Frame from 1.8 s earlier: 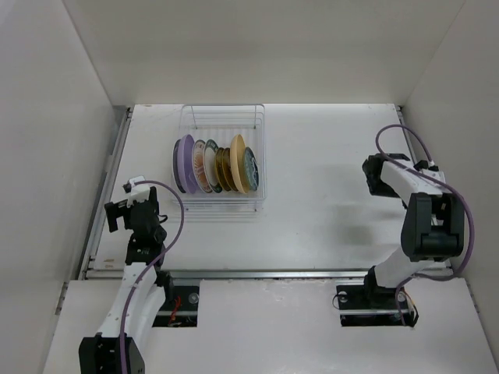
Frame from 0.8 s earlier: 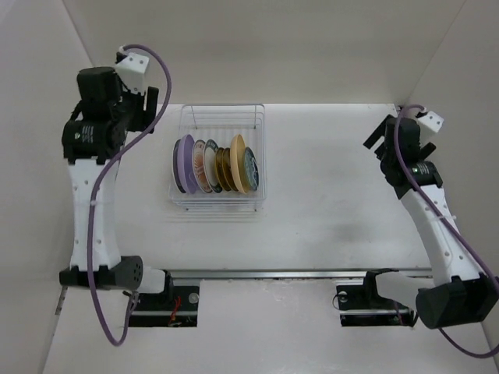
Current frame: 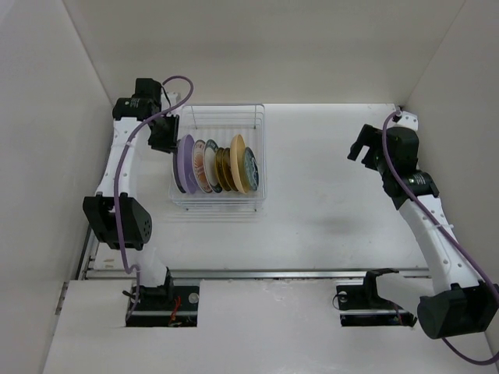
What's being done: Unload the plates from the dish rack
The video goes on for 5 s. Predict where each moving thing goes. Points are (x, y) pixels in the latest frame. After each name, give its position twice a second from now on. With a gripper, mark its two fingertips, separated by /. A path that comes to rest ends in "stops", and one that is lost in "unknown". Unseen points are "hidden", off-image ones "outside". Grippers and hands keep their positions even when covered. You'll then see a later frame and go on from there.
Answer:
white plate with green lettered rim: (181, 166) (181, 166) (181, 167) (180, 167) (178, 163) (173, 127) (218, 130) (252, 142) (293, 135) (328, 141) (321, 161)
robot's left gripper: (172, 151)/(177, 152) (176, 155)/(179, 155) (171, 149)/(183, 151) (170, 154)/(179, 155) (168, 154)/(170, 154) (152, 122)/(154, 123) (214, 120)/(216, 120) (231, 132)/(233, 133) (193, 119)/(223, 125) (177, 143)/(202, 153) (183, 149)/(191, 152)
robot's right gripper: (354, 146)/(381, 155) (354, 146)/(381, 155) (355, 146)/(382, 155) (357, 148)/(385, 156) (357, 146)/(385, 155) (325, 147)/(350, 148) (279, 138)/(294, 134) (268, 144)/(268, 144) (321, 120)/(321, 120) (338, 164)/(338, 164) (330, 167)/(339, 180)

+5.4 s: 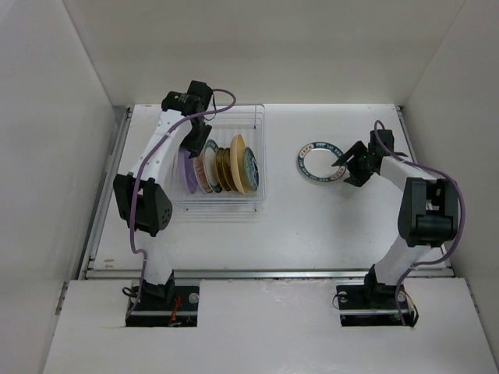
purple plate: (188, 165) (184, 158) (179, 144) (180, 121) (223, 132) (247, 141) (275, 166) (298, 202) (296, 212) stops
white plate with orange sunburst: (203, 167) (204, 167) (206, 167) (203, 168) (201, 168) (201, 168) (201, 168) (201, 168) (201, 168) (201, 163) (193, 143)
robot's left gripper: (175, 150)/(189, 156) (172, 155)/(176, 156) (161, 137)/(165, 137) (154, 114)/(158, 115) (202, 127)/(206, 127) (212, 139)/(218, 140) (173, 128)/(204, 134) (175, 154)/(192, 159) (177, 159)/(194, 164) (192, 165)/(195, 166) (184, 146)/(187, 146)
robot's right gripper: (333, 165)/(344, 179) (338, 165)/(351, 179) (330, 147)/(345, 159) (278, 146)/(296, 148) (255, 142)/(271, 141) (263, 148)/(263, 148) (316, 158)/(316, 158) (323, 217)/(323, 217) (312, 215)/(329, 223) (318, 195)/(335, 202) (319, 175)/(337, 181)

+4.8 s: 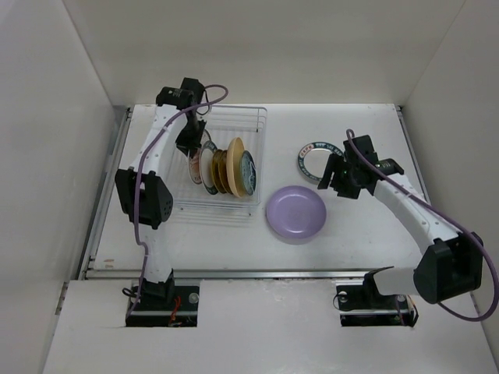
white plate with orange sunburst: (200, 157) (181, 121) (230, 113) (249, 130) (281, 127) (323, 152) (320, 162) stops
white plate with green lettered rim: (211, 168) (211, 168) (211, 168) (211, 168) (211, 168) (211, 168) (211, 168) (210, 168) (209, 168) (204, 153) (198, 127)
robot's left gripper: (190, 156)/(192, 156) (170, 125)/(173, 125) (224, 126)/(226, 126) (232, 136)/(236, 135) (185, 127)/(215, 130) (169, 145)/(199, 152) (174, 151)/(203, 159) (177, 152)/(204, 160) (195, 162)/(201, 164) (192, 153)/(195, 154) (182, 122)/(184, 123)
robot's right gripper: (319, 187)/(337, 193) (301, 171)/(322, 174) (265, 141)/(278, 142) (267, 135)/(267, 135) (310, 129)/(310, 129) (335, 161)/(335, 161) (331, 169)/(342, 179) (331, 170)/(342, 178) (331, 168)/(340, 174) (334, 156)/(348, 165) (319, 140)/(337, 148)

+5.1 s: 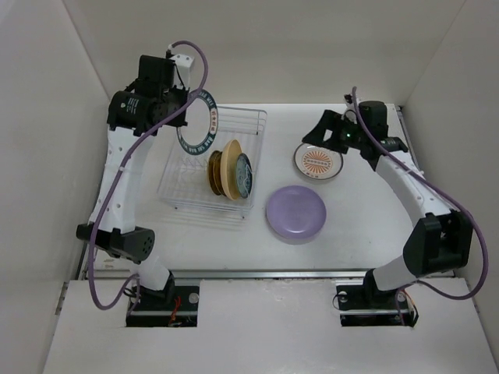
white plate with green lettered rim: (197, 122) (227, 125) (256, 138) (291, 138) (321, 150) (319, 161) stops
small yellow plate with brown rim: (216, 173) (215, 173) (215, 173) (215, 173) (215, 173) (215, 173) (215, 173) (215, 173) (215, 173) (211, 161) (208, 125)
robot's left gripper: (179, 116)/(182, 117) (217, 120)/(219, 120) (213, 134)/(235, 134) (177, 125)/(208, 130) (187, 157)/(203, 161) (188, 158)/(205, 163) (189, 158)/(205, 163) (191, 161)/(209, 167) (199, 169)/(211, 173) (203, 165)/(205, 166) (187, 120)/(190, 120)
robot's right gripper: (303, 139)/(320, 144) (261, 132)/(272, 133) (261, 133)/(261, 133) (320, 131)/(320, 131) (336, 159)/(336, 159) (331, 169)/(342, 178) (330, 164)/(339, 171) (334, 154)/(349, 166) (335, 150)/(351, 162) (337, 149)/(355, 160) (309, 145)/(327, 150)

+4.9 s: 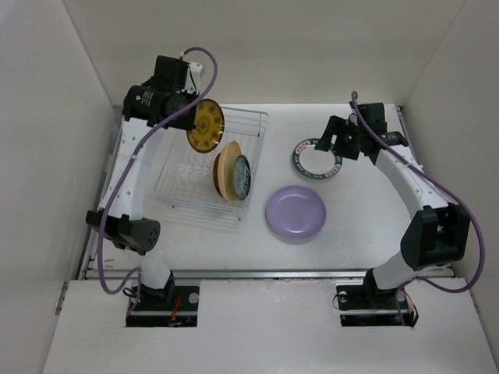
small yellow plate with brown rim: (205, 125) (236, 125) (246, 140) (299, 141) (357, 186) (356, 200) stops
small yellow plate with brown rim: (221, 175) (221, 175) (221, 175) (221, 175) (221, 175) (221, 175) (219, 167) (210, 135) (219, 112) (263, 126) (301, 126)
robot's left gripper: (189, 124)/(191, 124) (217, 124)/(219, 124) (229, 138)/(231, 138) (192, 126)/(222, 132) (184, 158)/(212, 166) (199, 170)/(216, 174) (208, 173)/(210, 174) (201, 137)/(203, 137) (194, 98)/(198, 99) (240, 137)/(242, 138) (212, 127)/(239, 134)
robot's right gripper: (316, 147)/(334, 152) (275, 132)/(284, 132) (259, 146)/(259, 146) (321, 139)/(322, 140) (360, 200)/(361, 201) (358, 208)/(361, 217) (359, 200)/(362, 219) (360, 171)/(371, 189) (298, 141)/(314, 142) (263, 137)/(271, 136) (291, 137)/(291, 137)

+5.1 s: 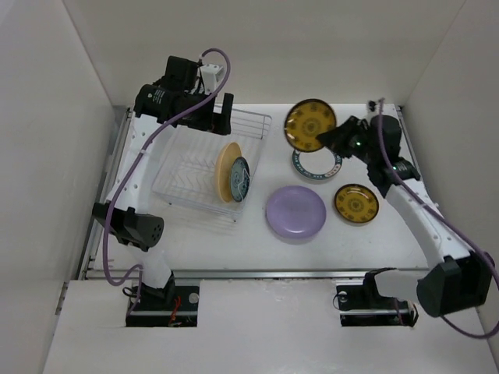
small yellow plate with brown rim: (310, 125) (363, 191) (359, 198) (356, 202) stops
large tan plate: (228, 172) (228, 172) (228, 172) (226, 172) (221, 161) (228, 141) (248, 139) (270, 159) (290, 185) (297, 207) (302, 213)
robot's left gripper: (202, 124)/(231, 131) (199, 152)/(226, 165) (200, 153)/(223, 168) (209, 158)/(217, 164) (211, 157)/(215, 159) (203, 119)/(206, 121) (229, 123)/(231, 124) (219, 123)/(248, 134) (147, 140)/(177, 143) (147, 162)/(170, 164) (153, 169)/(156, 169)
robot's right gripper: (318, 136)/(319, 137) (364, 199)/(365, 201) (359, 208)/(365, 222) (352, 205)/(361, 227) (360, 183)/(372, 204) (333, 163)/(352, 173) (279, 151)/(291, 151) (287, 156)/(288, 156) (311, 194)/(313, 195) (309, 212)/(324, 217) (308, 213)/(328, 217)

